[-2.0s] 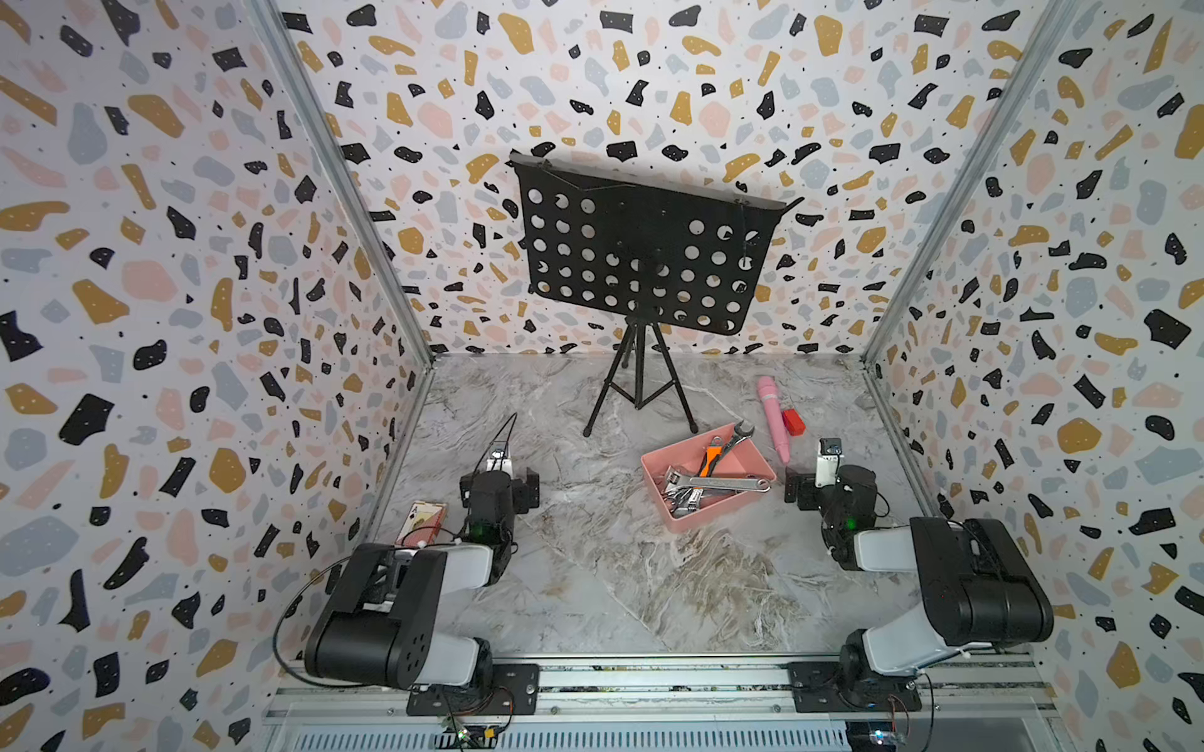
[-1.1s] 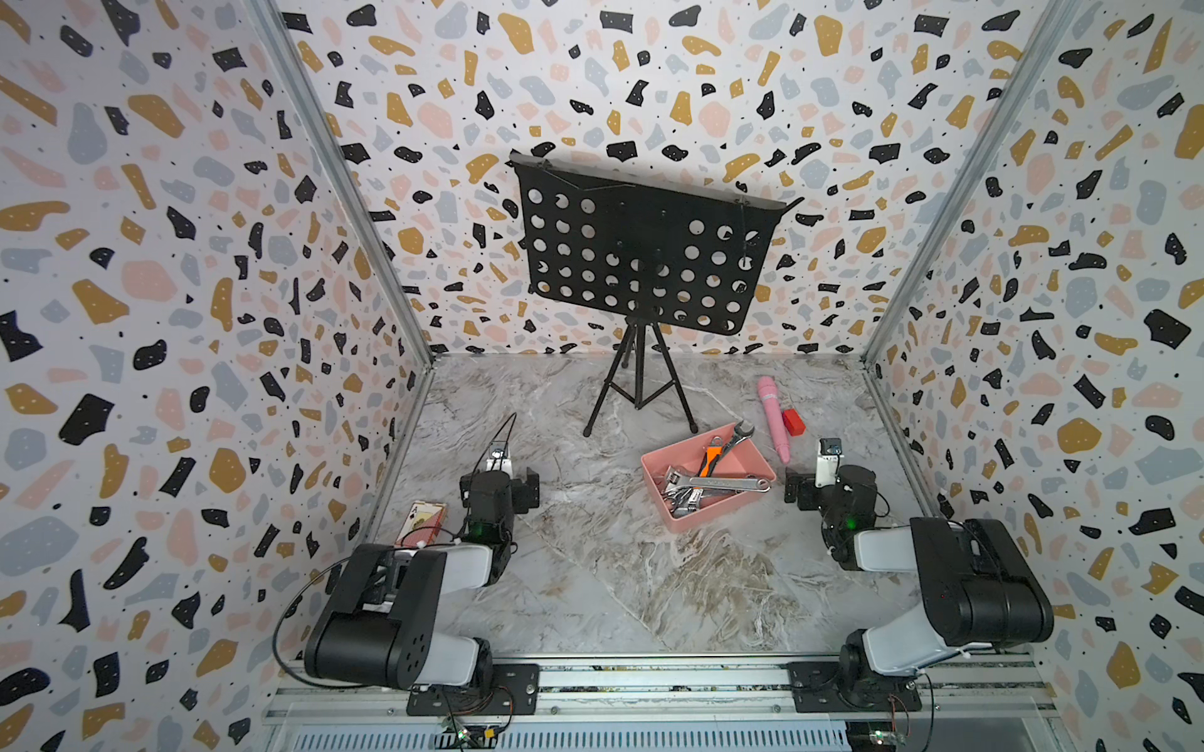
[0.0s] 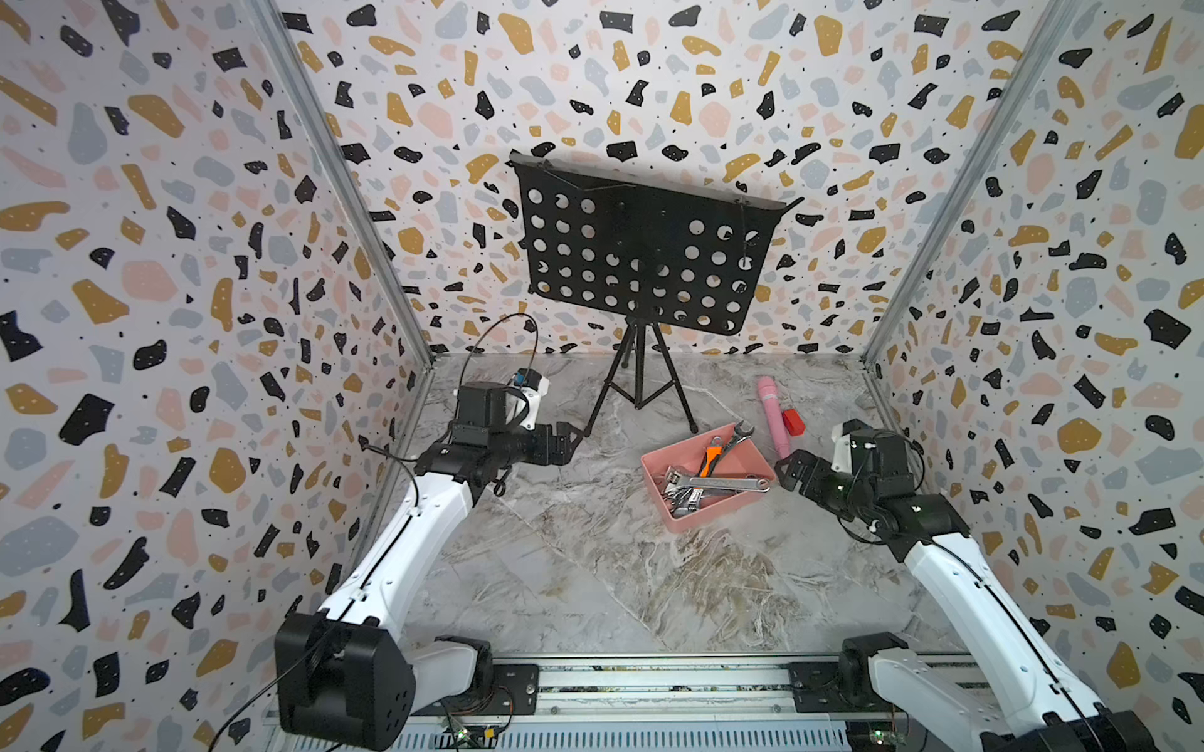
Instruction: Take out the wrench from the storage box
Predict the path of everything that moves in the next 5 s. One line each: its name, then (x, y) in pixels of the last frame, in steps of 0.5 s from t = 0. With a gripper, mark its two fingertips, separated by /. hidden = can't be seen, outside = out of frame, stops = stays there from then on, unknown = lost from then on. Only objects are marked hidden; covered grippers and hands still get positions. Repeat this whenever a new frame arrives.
pink storage box: (707, 476) (707, 476) (707, 476) (707, 476) (692, 486) (685, 496) (665, 503) (653, 508) stops
large silver adjustable wrench: (713, 483) (713, 483) (713, 483) (713, 483) (696, 492) (687, 504) (665, 512) (653, 517) stops
orange-handled adjustable wrench: (702, 474) (702, 474) (702, 474) (702, 474) (689, 483) (679, 494) (659, 505) (647, 511) stops
long silver combination wrench: (717, 459) (717, 459) (717, 459) (717, 459) (689, 469) (675, 479) (651, 489) (636, 494) stops
medium silver wrench: (700, 489) (700, 489) (700, 489) (700, 489) (689, 496) (679, 506) (659, 512) (647, 515) stops
left gripper: (581, 432)/(570, 457) (619, 461)/(608, 483) (621, 472)/(609, 494) (621, 476)/(609, 496) (617, 478)/(606, 500) (609, 481)/(600, 504) (604, 488)/(594, 511) stops
right gripper: (775, 464)/(785, 487) (737, 474)/(747, 494) (707, 489)/(722, 508) (702, 489)/(717, 506) (708, 493)/(721, 505) (711, 500)/(724, 506) (689, 502)/(703, 507) (677, 497)/(692, 501) (681, 479)/(696, 485) (656, 498)/(673, 507) (651, 500)/(666, 508)

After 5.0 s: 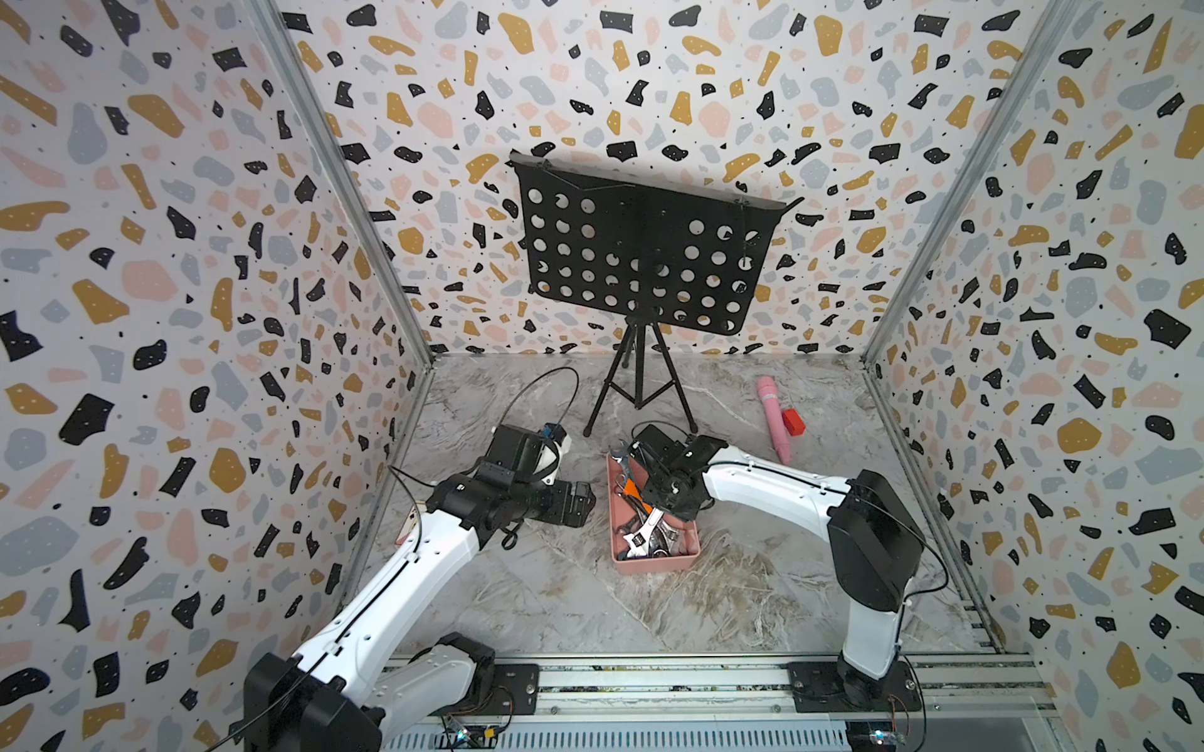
large silver adjustable wrench: (653, 517) (653, 517) (654, 515) (663, 509) (716, 506) (732, 530) (726, 529) stops
right gripper: (651, 500)/(666, 508) (653, 499)/(664, 505) (654, 497)/(666, 502) (660, 490)/(671, 494) (714, 471)/(725, 473) (724, 496)/(735, 496) (717, 498)/(728, 498) (715, 498)/(726, 498) (713, 498)/(728, 498) (706, 494)/(724, 495) (679, 474)/(694, 485)

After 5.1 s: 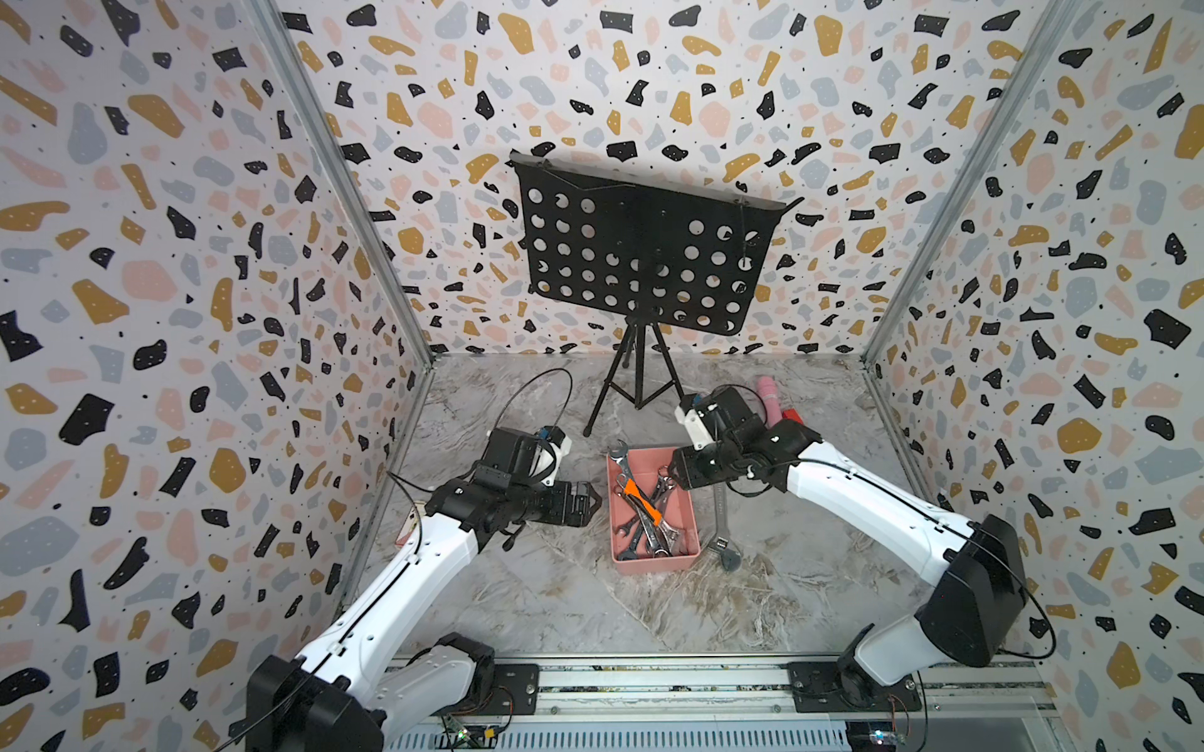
orange-handled adjustable wrench: (647, 511) (647, 511) (647, 511) (649, 505) (665, 485) (712, 486) (763, 520) stops
right gripper: (675, 472)/(690, 483) (641, 497)/(657, 504) (635, 505)/(649, 503) (640, 499)/(651, 493) (656, 480)/(667, 474) (705, 478)/(716, 473) (755, 503)/(766, 501) (756, 504)/(767, 502) (753, 503)/(766, 502) (742, 494)/(760, 494) (697, 465)/(712, 475)

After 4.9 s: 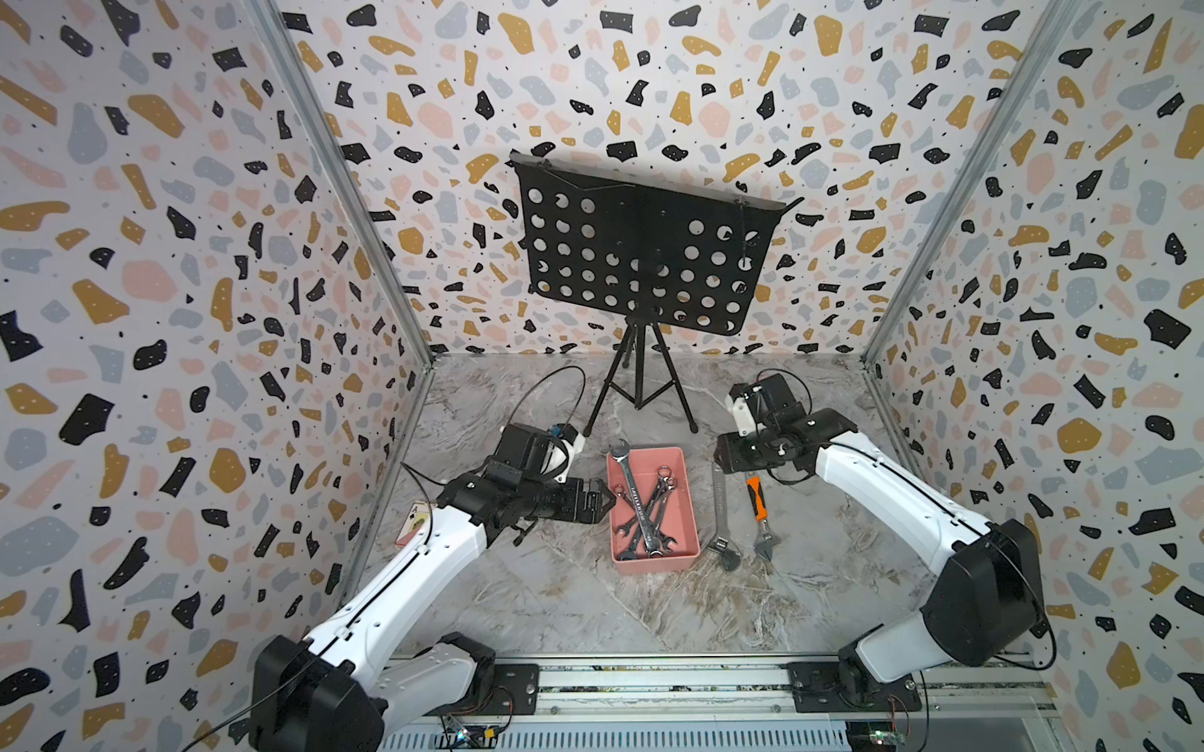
long silver combination wrench: (636, 494) (636, 494) (636, 494) (640, 494) (645, 493) (734, 481) (792, 530) stops
right gripper: (717, 461)/(732, 468) (659, 481)/(675, 488) (636, 498)/(653, 498) (634, 500)/(649, 498) (639, 497)/(651, 495) (728, 468)/(739, 468) (785, 511)/(796, 509) (783, 509)/(794, 508) (781, 508)/(794, 506) (777, 506)/(796, 504) (761, 476)/(779, 481)

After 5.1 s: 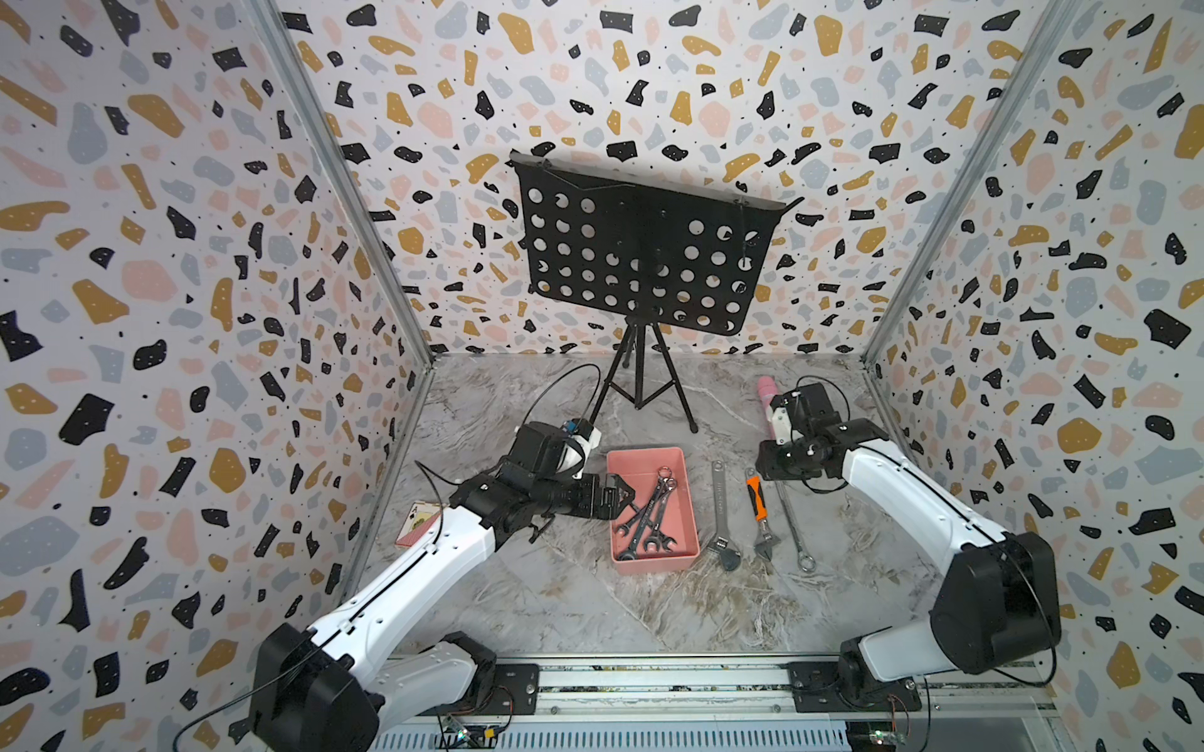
left gripper: (636, 489)/(623, 511) (623, 489)/(611, 511) (617, 500)/(606, 523) (617, 503)/(606, 526) stops
right gripper: (758, 470)/(775, 476) (655, 487)/(672, 491) (640, 506)/(657, 509) (638, 506)/(653, 508) (639, 504)/(651, 506) (638, 498)/(651, 500) (639, 493)/(655, 497) (640, 499)/(657, 502) (640, 507)/(657, 509) stops

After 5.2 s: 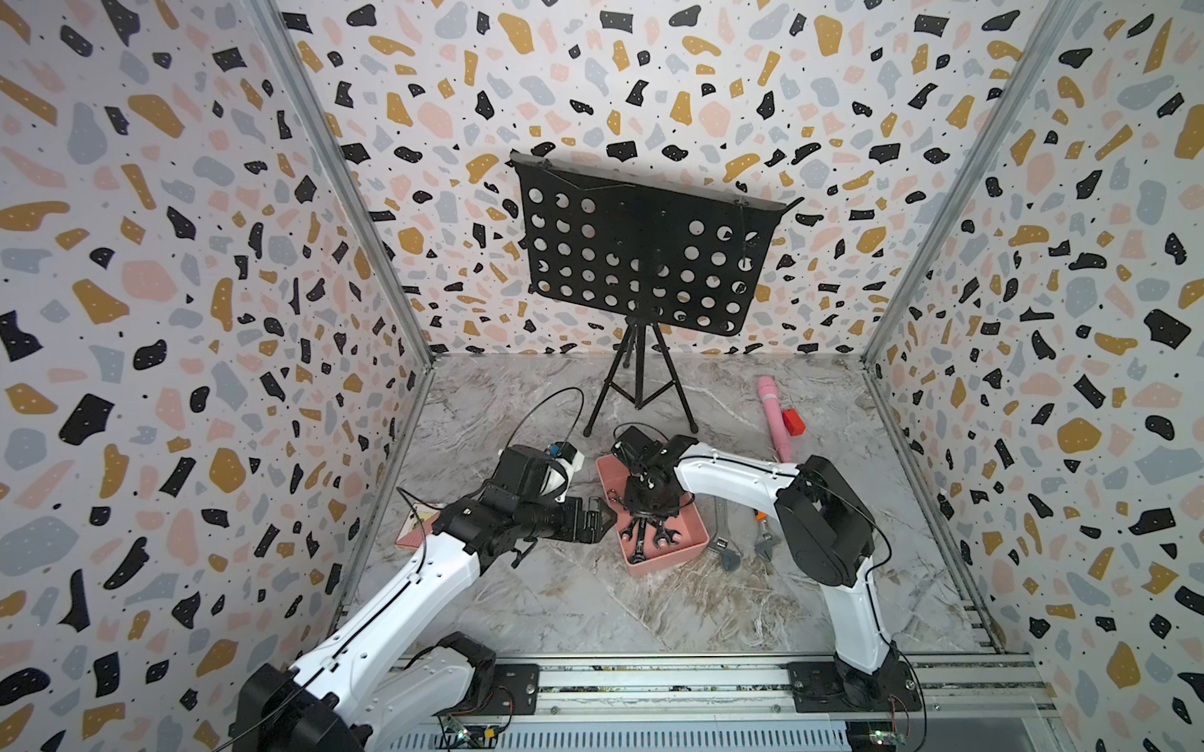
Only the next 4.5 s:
medium silver wrench: (643, 517) (643, 517) (645, 516) (646, 516) (647, 517) (647, 517) (648, 516) (649, 515) (651, 513) (672, 500)
right gripper: (640, 511)/(653, 513) (640, 510)/(653, 512) (642, 505)/(655, 507) (643, 503)/(658, 505) (642, 506)/(657, 508) (643, 508)/(655, 509) (645, 505)/(656, 506) (647, 499)/(658, 501) (649, 494)/(660, 496) (670, 474)/(681, 476)

